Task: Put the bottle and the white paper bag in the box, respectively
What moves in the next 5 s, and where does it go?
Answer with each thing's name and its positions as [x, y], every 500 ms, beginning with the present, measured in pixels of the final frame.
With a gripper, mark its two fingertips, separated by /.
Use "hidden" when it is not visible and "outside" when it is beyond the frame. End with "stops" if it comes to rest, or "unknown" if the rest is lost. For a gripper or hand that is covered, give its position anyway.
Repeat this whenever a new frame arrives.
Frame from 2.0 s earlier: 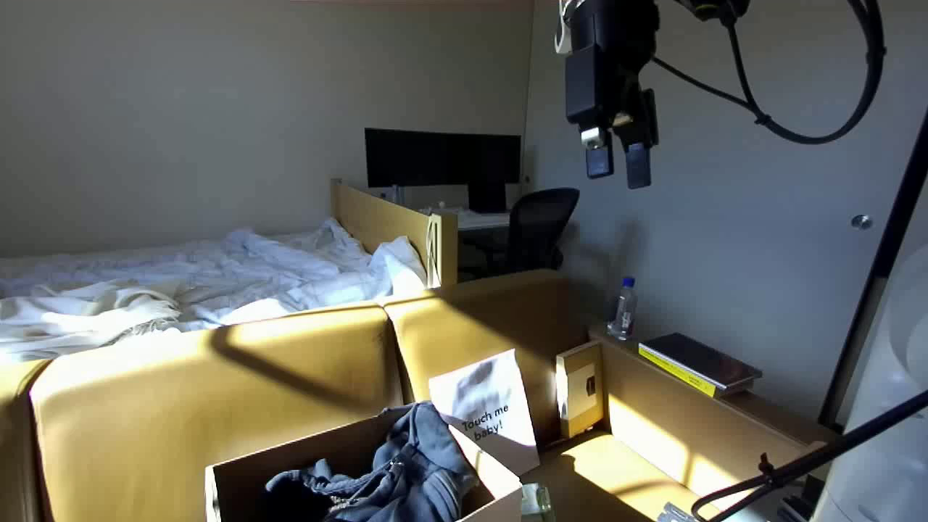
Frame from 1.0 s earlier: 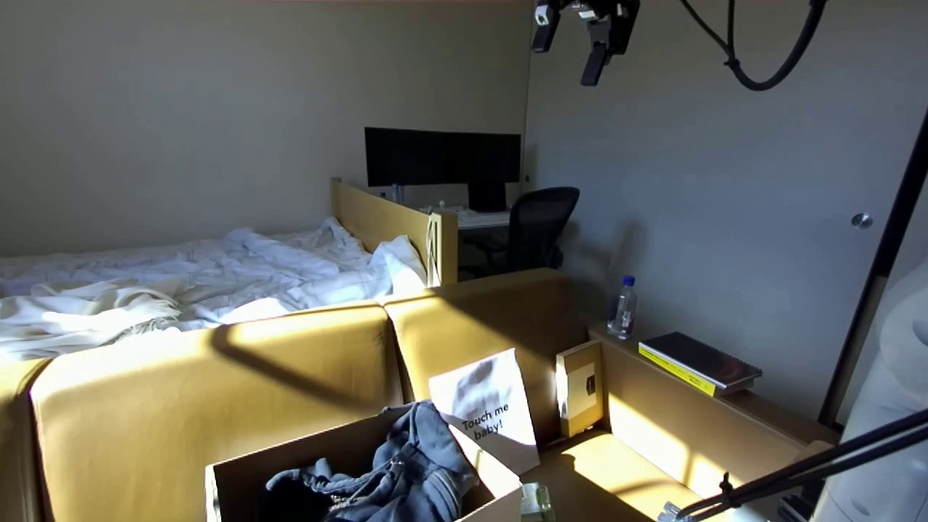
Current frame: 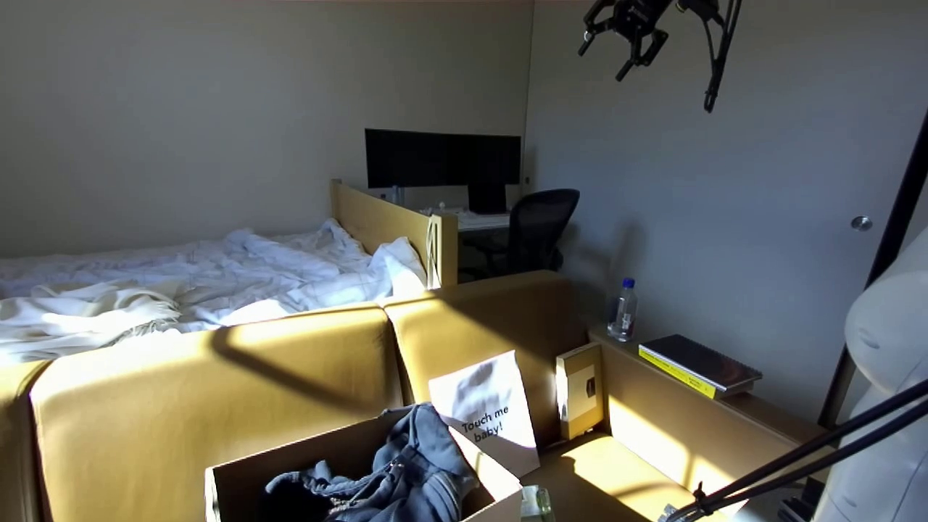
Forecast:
gripper: [615, 78]/[580, 55] [612, 81]/[577, 57] [623, 137]/[593, 119] [628, 156]/[597, 140] [613, 153]/[585, 136] [610, 196]/[583, 183] [631, 244]/[604, 236] [649, 261]/[621, 255] [639, 268]/[614, 260] [642, 277]/[618, 269] [637, 284]/[614, 276]

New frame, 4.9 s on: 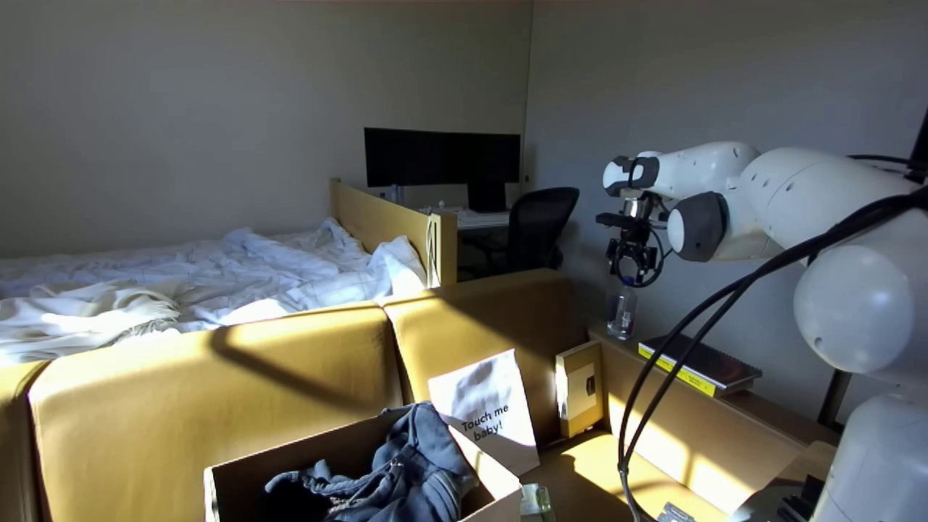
clear water bottle with blue cap: [624, 310] [625, 308] [628, 300] [642, 277] [633, 250] [609, 256] [605, 262] [605, 262] [602, 260] [577, 244] [552, 234]
gripper: [638, 283]/[614, 275] [633, 289]/[617, 284] [631, 288]/[622, 285] [654, 254]/[642, 253] [650, 223]/[637, 222] [616, 237]/[603, 238] [616, 238]/[603, 239] [616, 238]/[603, 239] [612, 238]/[599, 238] [587, 211]/[575, 211] [569, 208]/[557, 207]

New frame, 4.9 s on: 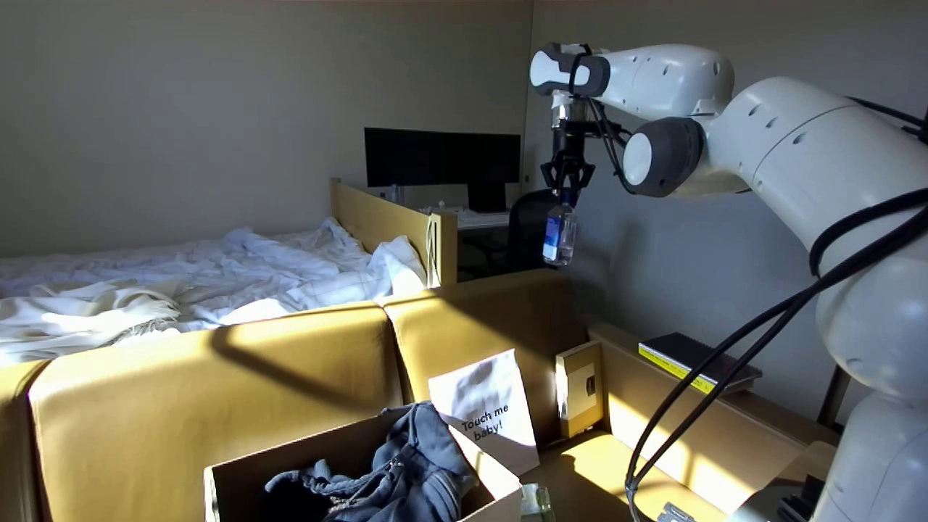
clear water bottle with blue cap: [560, 232] [529, 238] [498, 244] [469, 250] [451, 265] [388, 330] [343, 388] [346, 432] [348, 470] stops
gripper: [573, 206]/[561, 205] [566, 210]/[554, 209] [534, 214]/[522, 214] [476, 218]/[466, 219] [467, 223]/[459, 224] [410, 268]/[403, 270] [326, 346]/[320, 351] [340, 364]/[341, 370] [341, 322]/[349, 329] [395, 281]/[397, 281] [453, 341]/[445, 345]

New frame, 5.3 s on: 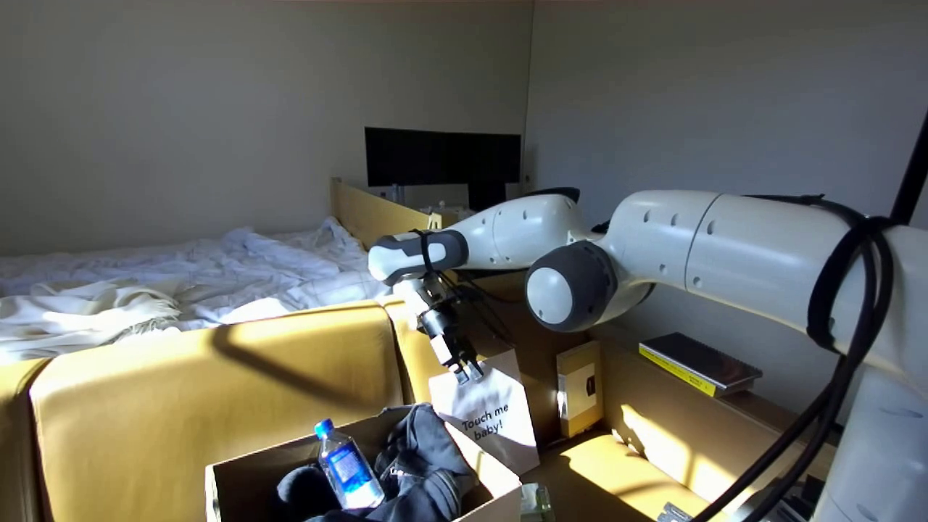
gripper: [480, 377]/[466, 382] [497, 397]/[472, 400] [496, 396]/[468, 398] [495, 380]/[466, 371] [493, 374]/[464, 358] [484, 375]/[455, 357] [494, 373]/[465, 355] [502, 374]/[472, 359] [487, 373]/[454, 357] [477, 372]/[443, 355] [482, 369]/[446, 354]

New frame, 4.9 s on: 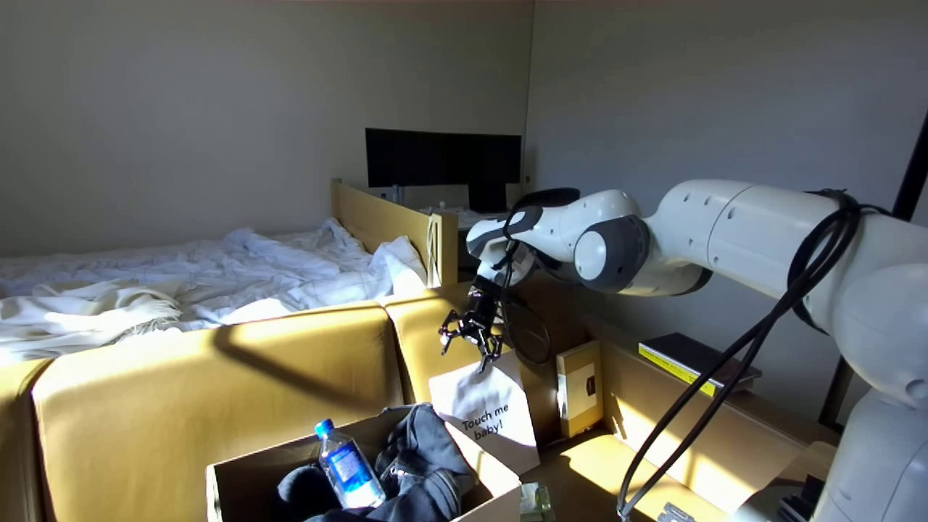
white paper bag with black text: [484, 421] [484, 421] [484, 421] [487, 422] [490, 424] [494, 426] [505, 427] [513, 418] [513, 388] [513, 359] [513, 343]
gripper: [480, 372]/[446, 356] [480, 374]/[444, 361] [488, 377]/[452, 368] [500, 380]/[464, 376] [512, 383]/[481, 383] [507, 387]/[493, 388] [507, 386]/[506, 386] [516, 373]/[515, 373] [512, 339]/[511, 339] [513, 316]/[512, 316] [522, 296]/[521, 296]

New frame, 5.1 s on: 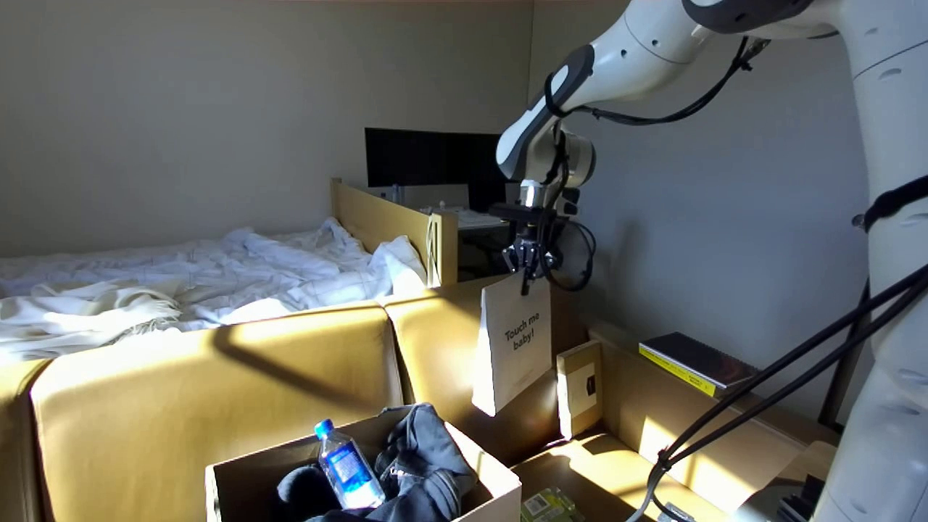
white paper bag with black text: [513, 341] [526, 299] [499, 232] [402, 308] [377, 396] [369, 410] [368, 418] [368, 429] [352, 432] [336, 434] [331, 436]
gripper: [524, 296]/[523, 295] [534, 260]/[533, 260] [501, 184]/[500, 183] [416, 244]/[416, 244] [402, 325]/[401, 325] [401, 333]/[400, 333] [391, 353]/[390, 353] [377, 366]/[376, 366] [392, 359]/[372, 356] [415, 284]/[382, 271] [496, 247]/[464, 234]

